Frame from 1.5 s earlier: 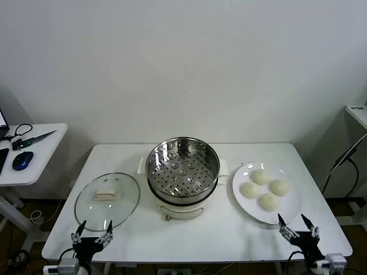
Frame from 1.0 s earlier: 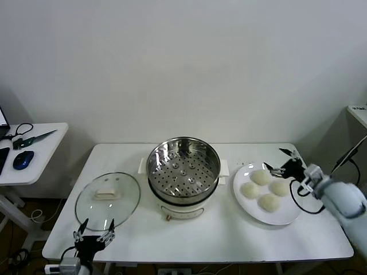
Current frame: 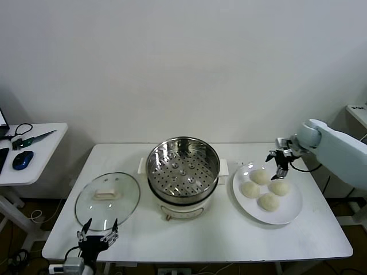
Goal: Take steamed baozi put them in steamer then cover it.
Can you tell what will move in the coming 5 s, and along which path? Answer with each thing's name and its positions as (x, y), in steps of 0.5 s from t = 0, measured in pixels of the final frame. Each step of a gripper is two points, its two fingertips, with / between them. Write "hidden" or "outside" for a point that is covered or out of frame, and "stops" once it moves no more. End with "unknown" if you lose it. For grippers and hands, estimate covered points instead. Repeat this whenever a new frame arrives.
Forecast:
white baozi: (260, 177) (260, 176) (259, 175) (229, 164) (200, 153) (190, 153) (185, 156) (182, 158) stops
robot's right gripper: (268, 163)/(273, 182) (262, 168)/(266, 185) (262, 168)/(264, 180) (235, 125)/(244, 137) (191, 145)/(206, 150) (180, 155)/(195, 157) (176, 156)/(193, 159) (195, 131)/(216, 140) (260, 150)/(271, 169) (257, 172)/(261, 191) (252, 179)/(255, 198)

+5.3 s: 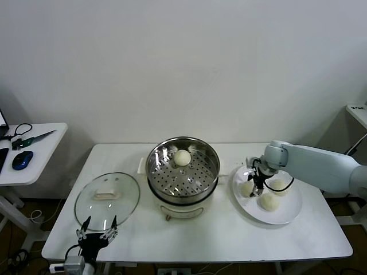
white baozi: (249, 189) (249, 181) (217, 134) (198, 147) (178, 159) (162, 169) stops
white baozi: (269, 202) (269, 202) (269, 202) (269, 202) (269, 202) (269, 202) (269, 202) (269, 202) (269, 202) (268, 201) (265, 189)
robot's right gripper: (250, 181)/(252, 197) (249, 173)/(252, 188) (216, 127)/(218, 144) (171, 147)/(173, 163) (164, 159)/(166, 175) (163, 158)/(166, 177) (217, 142)/(224, 162) (271, 172)/(277, 193) (274, 188)/(279, 209) (269, 193)/(272, 211) (263, 182)/(267, 198)

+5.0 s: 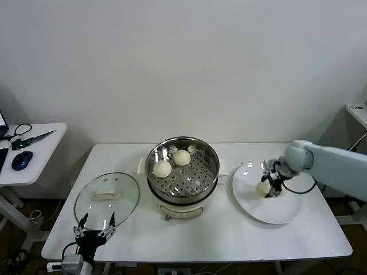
white baozi: (265, 189) (226, 138) (189, 171) (184, 186) stops
white baozi: (279, 187) (279, 187) (279, 187) (279, 187) (279, 187) (279, 187) (279, 187) (279, 187) (279, 187) (277, 179) (242, 143)
robot's right gripper: (263, 182)/(267, 198) (219, 134)/(233, 147) (181, 169)/(200, 173) (175, 185)/(193, 186) (174, 180)/(197, 183) (231, 139)/(249, 153) (279, 157)/(288, 176) (284, 173)/(291, 192) (280, 179)/(285, 196) (280, 177)/(283, 189) (247, 133)/(251, 147)

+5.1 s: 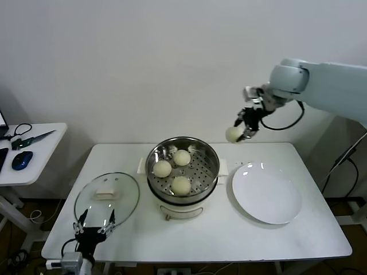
white baozi: (234, 135) (201, 154) (200, 167) (199, 170) stops
robot's left gripper: (87, 209)/(113, 208) (85, 207)/(111, 207) (86, 208)/(112, 207) (85, 207)/(111, 207) (83, 203)/(109, 202) (82, 192)/(109, 192) (79, 184)/(106, 187) (74, 182)/(95, 192) (90, 188)/(100, 199) (98, 184)/(104, 196) (98, 181)/(102, 192)
robot's right gripper: (236, 129)/(240, 143) (202, 147)/(206, 161) (201, 159)/(204, 173) (200, 160)/(203, 177) (206, 136)/(208, 157) (236, 105)/(223, 122) (259, 122)/(240, 131) (294, 186)/(273, 188) (296, 212)/(274, 213) (301, 221)/(277, 220) (304, 225)/(280, 223)

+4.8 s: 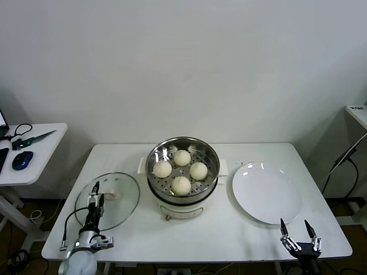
glass lid with white handle: (107, 201) (107, 201) (104, 197) (97, 174) (123, 158) (146, 158) (167, 161) (183, 164) stops
robot's left gripper: (98, 182)/(104, 194) (99, 183)/(102, 190) (98, 184)/(99, 185) (85, 163)/(86, 164) (106, 136)/(107, 138) (158, 143)/(159, 144) (176, 145)/(177, 146) (177, 147)/(177, 148) (176, 149)/(176, 151) (175, 146)/(178, 157) (154, 144)/(172, 161)
robot's right gripper: (304, 224)/(280, 222) (302, 226)/(278, 224) (301, 224)/(277, 222) (301, 223)/(277, 221) (302, 221)/(277, 219) (301, 220)/(277, 217) (302, 221)/(278, 219) (303, 222)/(279, 220) (304, 223)/(280, 220) (304, 223)/(279, 220) (300, 218)/(275, 215)

